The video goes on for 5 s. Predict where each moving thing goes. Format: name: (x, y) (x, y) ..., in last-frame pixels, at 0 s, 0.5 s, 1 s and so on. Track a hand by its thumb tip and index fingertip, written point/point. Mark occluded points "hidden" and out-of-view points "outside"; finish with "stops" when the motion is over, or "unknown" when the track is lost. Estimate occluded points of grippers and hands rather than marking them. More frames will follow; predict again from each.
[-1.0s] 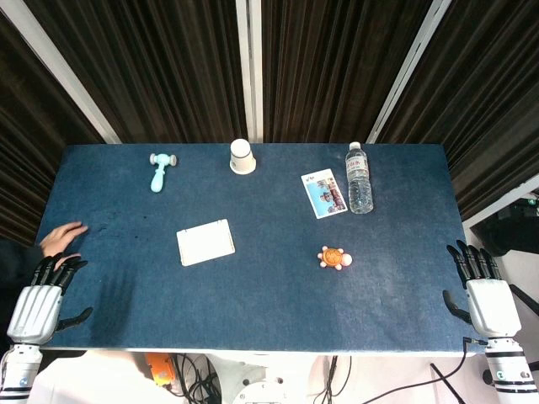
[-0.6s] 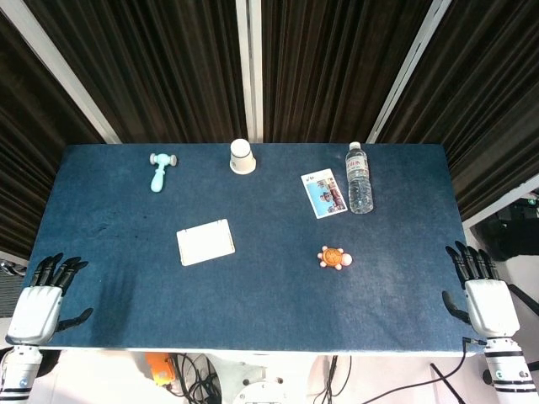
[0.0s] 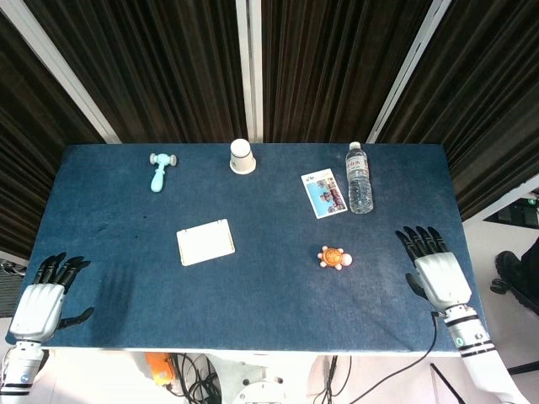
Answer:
orange toy turtle: (334, 258) (334, 258) (334, 258) (335, 259) (335, 263) (339, 264) (343, 265) stops
left robot hand: (93, 308)/(90, 262) (88, 308)/(83, 262) (85, 310)/(80, 263) (85, 310)/(79, 263) (84, 310)/(79, 263) (84, 310)/(79, 263) (85, 309)/(80, 263) (86, 309)/(81, 263) stops
right robot hand: (408, 274)/(396, 231) (349, 273)/(327, 237) (339, 274)/(319, 239) (335, 271)/(322, 248) (334, 272)/(322, 253) (339, 273)/(326, 252) (341, 273)/(330, 254) (340, 275)/(331, 254) (339, 274)/(329, 252) (340, 274)/(333, 253) (355, 275)/(339, 227)

